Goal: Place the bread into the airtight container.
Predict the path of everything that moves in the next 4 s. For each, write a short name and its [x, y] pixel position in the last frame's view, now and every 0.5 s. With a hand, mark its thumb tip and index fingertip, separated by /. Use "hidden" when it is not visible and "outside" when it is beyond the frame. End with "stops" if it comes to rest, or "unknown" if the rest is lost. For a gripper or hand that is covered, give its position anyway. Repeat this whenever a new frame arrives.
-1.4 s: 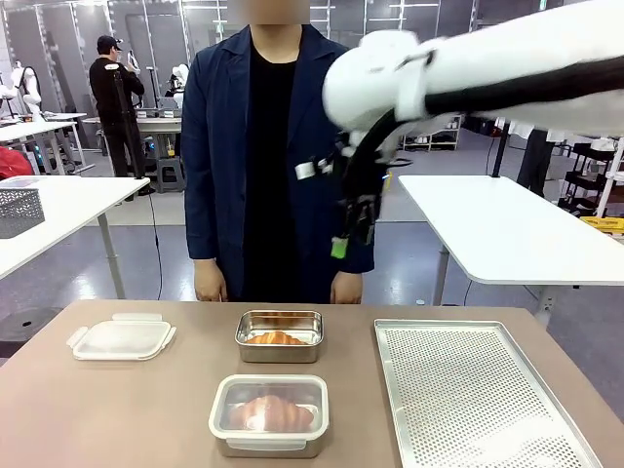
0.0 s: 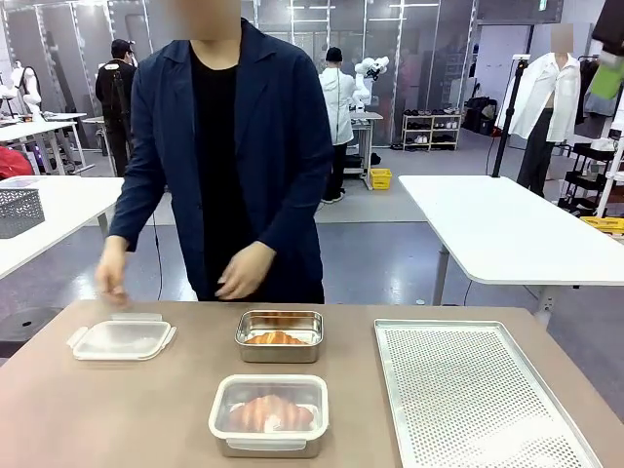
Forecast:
clear plastic lid: [122, 338] [174, 298] [213, 291] [243, 307] [274, 323] [280, 327] stops
human hand on the left: [125, 295]/[119, 305] [146, 281]/[148, 291] [173, 287]/[174, 295] [204, 304]/[198, 312] [236, 322]/[223, 329] [277, 337]/[258, 350] [276, 321]/[262, 335] [263, 298]/[258, 310] [251, 274]/[254, 286]
human hand on the right: [219, 282]/[216, 294] [235, 269]/[227, 287] [258, 277]/[252, 296] [287, 300]/[286, 315] [316, 323]/[320, 335] [291, 333]/[302, 349] [317, 315]/[328, 332] [358, 292]/[369, 307] [399, 268]/[410, 282]

